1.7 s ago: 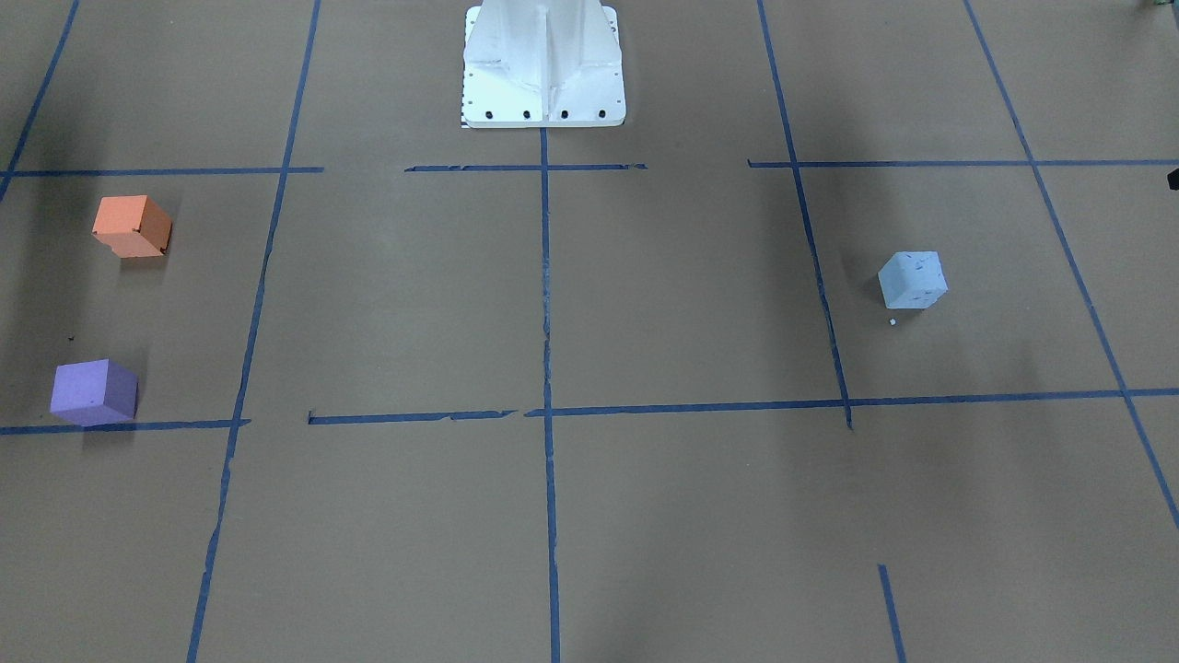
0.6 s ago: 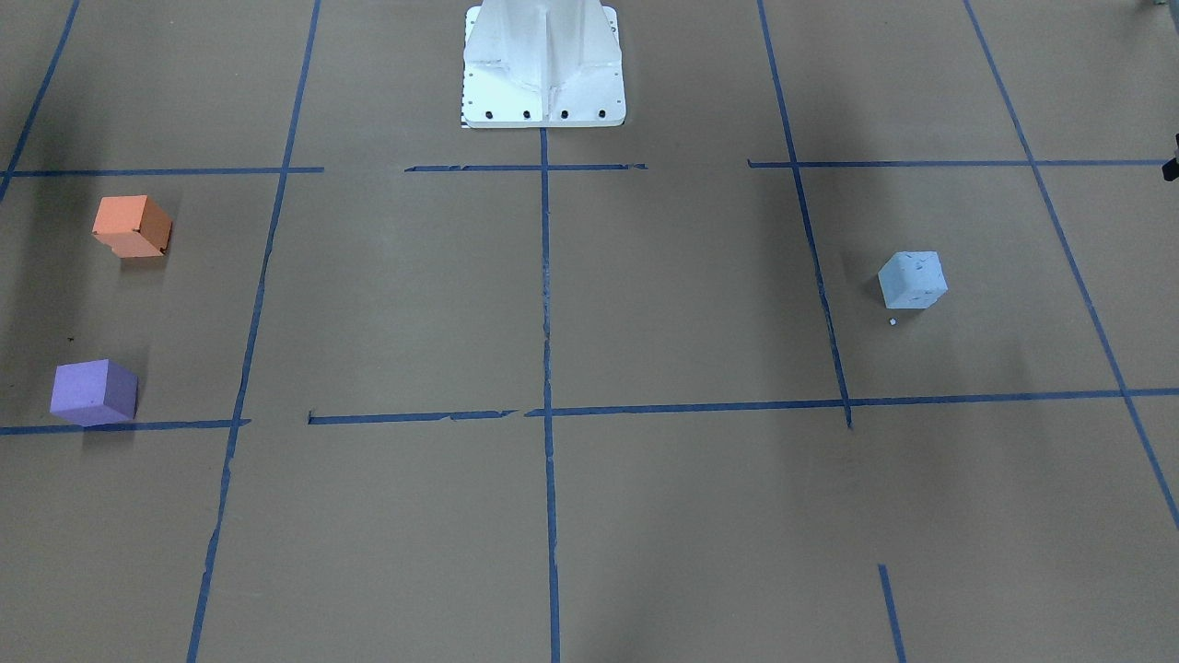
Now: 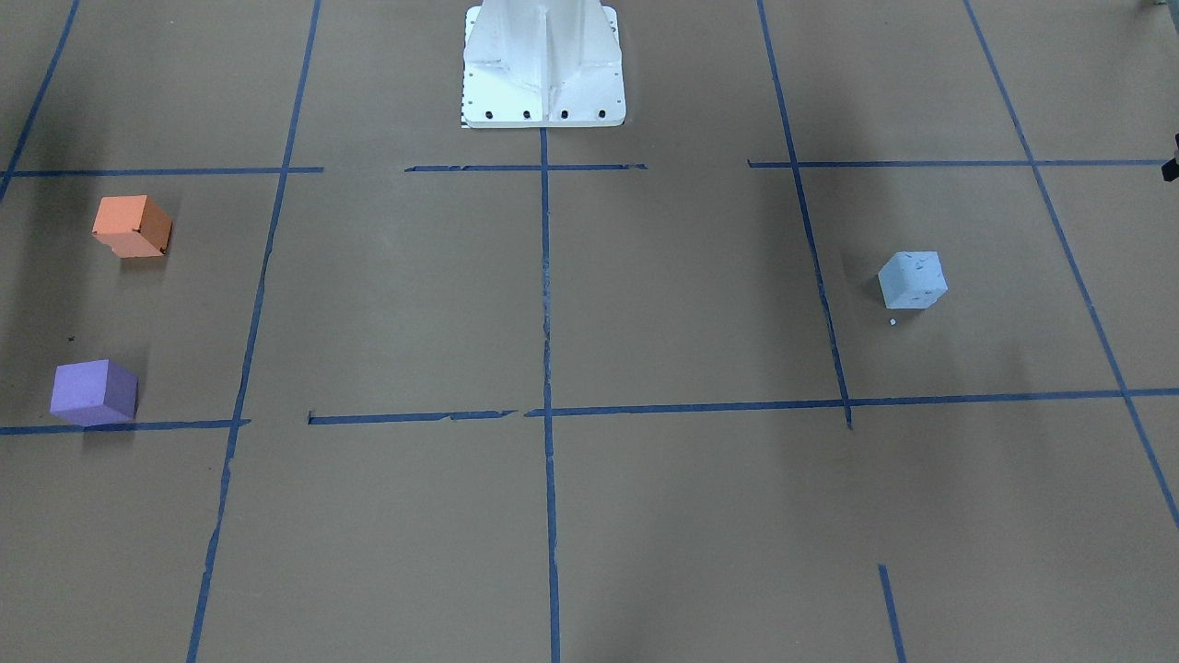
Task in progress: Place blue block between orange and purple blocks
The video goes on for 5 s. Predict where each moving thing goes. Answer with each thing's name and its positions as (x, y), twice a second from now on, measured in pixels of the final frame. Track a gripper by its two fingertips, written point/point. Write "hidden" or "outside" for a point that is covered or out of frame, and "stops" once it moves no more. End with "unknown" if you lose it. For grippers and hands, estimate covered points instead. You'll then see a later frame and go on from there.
light blue block: (912, 280) (912, 280) (912, 280) (912, 280) (904, 281) (786, 289) (669, 298) (573, 306) (543, 313) stops
robot's left gripper: outside/(1165, 175) outside/(1151, 184) (1092, 231)/(1031, 226) (980, 267)/(921, 267) (937, 277)/(879, 277) (901, 284)/(859, 283) (728, 294)/(692, 289) (582, 303)/(545, 298) (562, 312)/(523, 307) (572, 312)/(507, 304) (694, 283)/(624, 276)
robot's right gripper: outside outside outside outside outside outside outside outside outside outside (106, 264)/(33, 279)

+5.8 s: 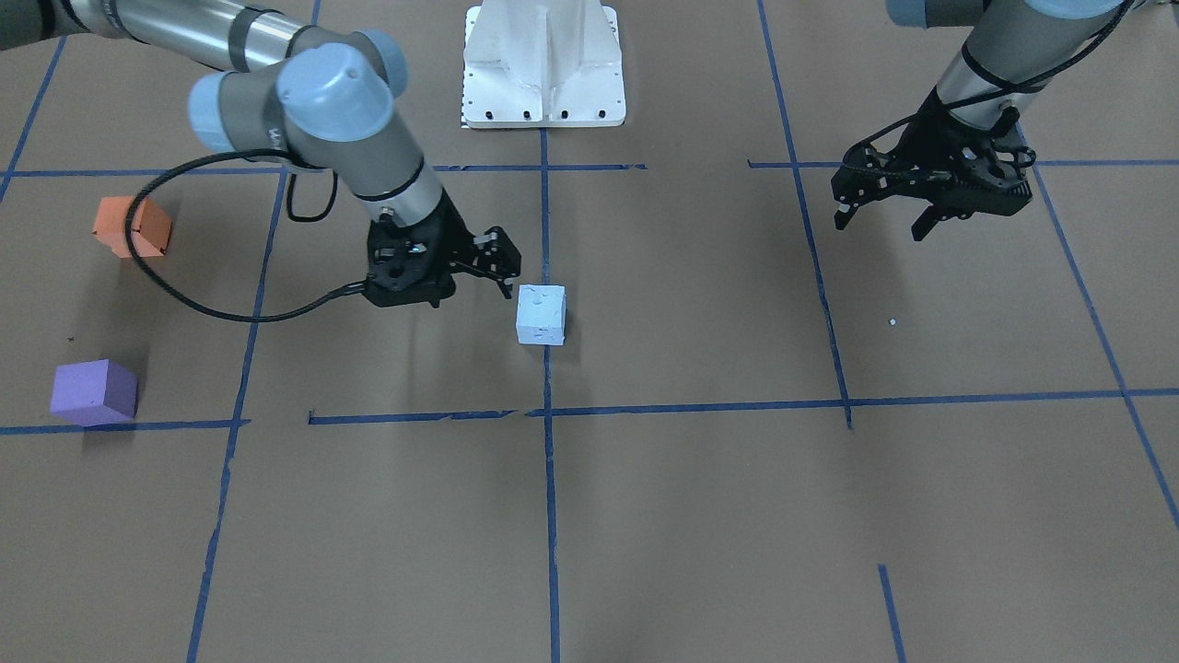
light blue block: (542, 315) (542, 315) (542, 315) (516, 313) (385, 304) (254, 295) (134, 289) (109, 304) (110, 305) (116, 305) (122, 304)
robot's left gripper: (910, 236)/(839, 225) (919, 234)/(848, 224) (918, 233)/(848, 223) (918, 230)/(847, 220) (918, 229)/(847, 219) (925, 224)/(855, 215) (930, 222)/(860, 214) (930, 221)/(859, 212) (929, 220)/(858, 212) (930, 220)/(859, 212) (943, 222)/(873, 212)
robot's right gripper: (502, 297)/(435, 306) (577, 308)/(511, 314) (574, 314)/(510, 315) (566, 319)/(518, 320) (466, 300)/(423, 301) (258, 274)/(213, 274) (156, 289)/(111, 288) (132, 304)/(88, 302) (130, 307)/(87, 306) (144, 305)/(100, 305) (135, 294)/(63, 297)

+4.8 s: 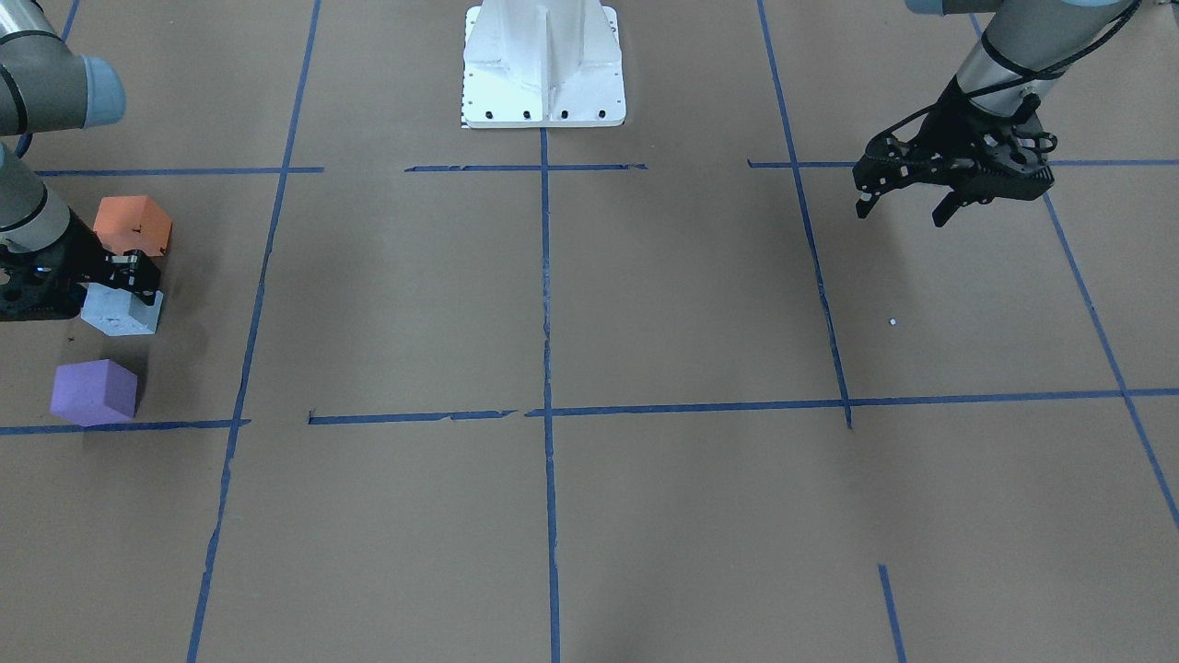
robot's left gripper: (933, 222)/(862, 214) (991, 222)/(919, 208) (1157, 222)/(1077, 203) outside outside outside outside outside stops
robot's right gripper: (149, 302)/(92, 304) (65, 278)/outside outside outside outside outside stops

